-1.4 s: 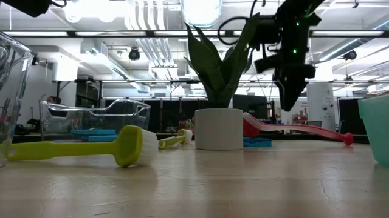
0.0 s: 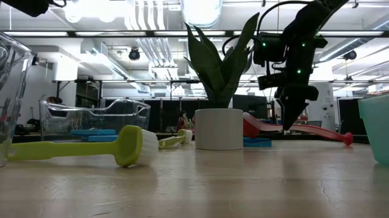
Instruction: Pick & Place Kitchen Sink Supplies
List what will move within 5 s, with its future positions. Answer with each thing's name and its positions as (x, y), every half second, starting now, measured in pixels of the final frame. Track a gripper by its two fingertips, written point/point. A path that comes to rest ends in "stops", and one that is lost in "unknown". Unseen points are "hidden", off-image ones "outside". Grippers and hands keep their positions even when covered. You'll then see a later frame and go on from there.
red and white dish brush: (296, 128) (281, 100) (266, 72) (248, 31) (239, 4) hidden hidden hidden (182, 4) hidden hidden
robot's right gripper: (284, 130)/(283, 129) (276, 122)/(276, 122) (262, 84)/(262, 84) (234, 18)/(234, 18) outside outside outside outside outside outside outside

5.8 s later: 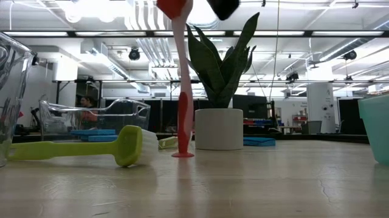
red and white dish brush: (182, 70) (166, 71) (163, 71) (161, 71) (159, 71) (156, 71) (153, 71) (143, 72) (68, 133) (84, 137) (94, 140)
robot's left gripper: outside outside outside outside outside outside outside outside outside outside (130, 60)/(126, 56)
robot's right gripper: outside outside/(212, 7) (224, 68)/(205, 92) (182, 74)/(182, 80) (157, 50)/(163, 59) (145, 37)/(153, 48) (140, 59)/(148, 66) (142, 56)/(143, 57) (130, 13)/(130, 13) (140, 21)/(140, 21) outside

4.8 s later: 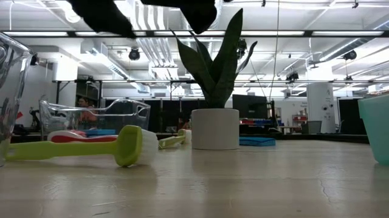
red and white dish brush: (94, 140) (94, 140) (91, 139) (87, 114) (82, 75) (62, 38) (20, 7) (5, 23) hidden hidden hidden
clear plastic bin: (10, 98) (10, 98) (10, 98) (10, 98) (10, 98) (10, 98) (10, 98) (8, 97) (4, 95) stops
robot's left gripper: (133, 34)/(129, 24) (126, 95)/(118, 95) (114, 134)/(101, 138) (108, 139)/(103, 140) (109, 99)/(106, 98) (60, 7)/outside outside outside outside outside outside
robot's right gripper: (140, 1)/(140, 1) outside outside outside (154, 1)/(153, 1) (179, 31)/(179, 32) (179, 33)/(179, 33) (180, 33)/(180, 34) (177, 30)/(177, 31) (158, 10)/(158, 13) (141, 83)/(151, 93)

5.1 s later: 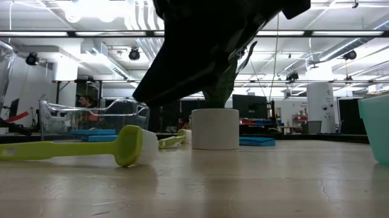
green dish brush: (79, 147) (79, 148) (77, 147) (74, 142) (74, 125) (91, 75) (128, 9) (156, 3) (162, 1) (162, 1) hidden
robot's right gripper: (136, 97)/(149, 104) (128, 122)/(145, 127) (125, 143)/(141, 145) (135, 144)/(137, 144) (140, 130)/(142, 130) (146, 88)/(148, 89) (165, 16)/(167, 18) (173, 9)/(174, 10) outside outside outside

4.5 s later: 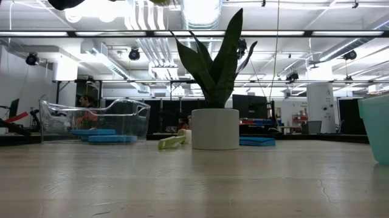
clear plastic bin: hidden hidden hidden hidden hidden (21, 65) (30, 96) (26, 97) stops
robot's left gripper: outside outside outside outside outside outside outside outside outside outside (131, 66)/(142, 59)

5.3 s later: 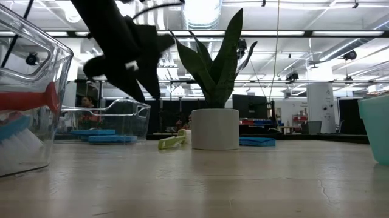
green dish brush: (176, 139) (176, 139) (176, 139) (166, 134) (130, 111) (77, 54) (46, 11) hidden hidden hidden hidden
robot's left gripper: (141, 94)/(154, 91) (156, 122)/(170, 121) (154, 139)/(166, 140) (156, 139)/(157, 139) (97, 103)/(97, 103) (5, 18)/(3, 17) outside outside outside outside outside

